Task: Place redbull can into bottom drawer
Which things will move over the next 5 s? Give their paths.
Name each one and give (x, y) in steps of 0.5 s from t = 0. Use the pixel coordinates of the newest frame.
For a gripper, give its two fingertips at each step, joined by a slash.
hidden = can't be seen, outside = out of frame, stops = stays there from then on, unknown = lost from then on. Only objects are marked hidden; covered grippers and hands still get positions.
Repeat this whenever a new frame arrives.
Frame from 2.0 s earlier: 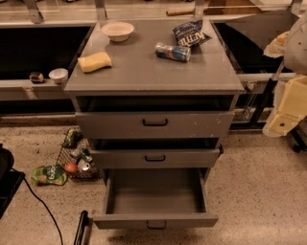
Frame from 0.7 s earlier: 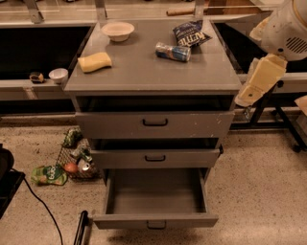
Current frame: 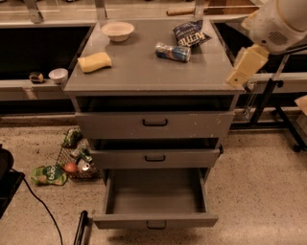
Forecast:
Red Bull can: (173, 52) (173, 52) (173, 52) (173, 52) (173, 52) (173, 52) (173, 52) (173, 52) (171, 52) (168, 52) (166, 52)
robot gripper with yellow fingers: (232, 86)/(229, 80) (216, 68)/(214, 63) (201, 61)/(200, 56) (188, 60)/(188, 54) (180, 65)/(180, 56) (174, 62)/(176, 53) (172, 59)/(175, 49) (168, 59)/(172, 48) (166, 59)/(171, 48) (164, 60)/(169, 49) (162, 61)/(168, 49)

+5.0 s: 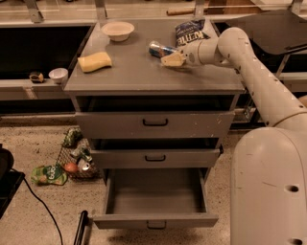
Red Bull can: (166, 52) (164, 47) (162, 43) (158, 39) (154, 39) (144, 50) (136, 69) (132, 82) (127, 95) (124, 113) (123, 143)
robot gripper with yellow fingers: (162, 61)/(168, 49) (162, 56)/(168, 44) (162, 51)/(168, 40) (159, 48)/(165, 36) (156, 48)/(162, 36) (147, 59)/(152, 44) (143, 78)/(144, 61) (139, 91)/(140, 73) (135, 103)/(136, 85) (132, 122)/(133, 104) (129, 152)/(131, 135)

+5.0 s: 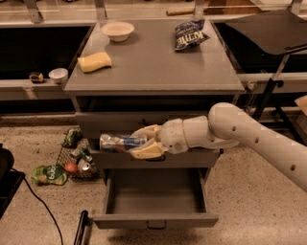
Red Bull can: (123, 143) (129, 148) (143, 161) (153, 174) (158, 180) (162, 184) (170, 190) (171, 192) (173, 193) (174, 192) (175, 190)
robot gripper with yellow fingers: (129, 152)/(131, 135) (134, 158)/(137, 141) (147, 169)/(151, 153) (157, 183)/(160, 168) (160, 189)/(165, 174) (164, 192)/(168, 179) (172, 199)/(176, 186) (174, 200)/(177, 188) (175, 200)/(179, 189) (176, 198)/(179, 189) (176, 197)/(180, 188)

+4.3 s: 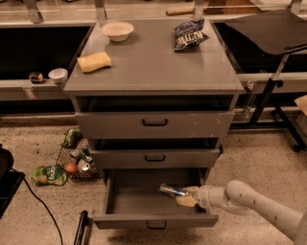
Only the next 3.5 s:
robot gripper with yellow fingers: (176, 199)/(179, 189) (176, 197)/(180, 188) (176, 195)/(180, 187) (176, 194)/(180, 186) (175, 195)/(179, 187) (173, 196)/(177, 187) (171, 198)/(175, 188) (169, 201)/(172, 189)

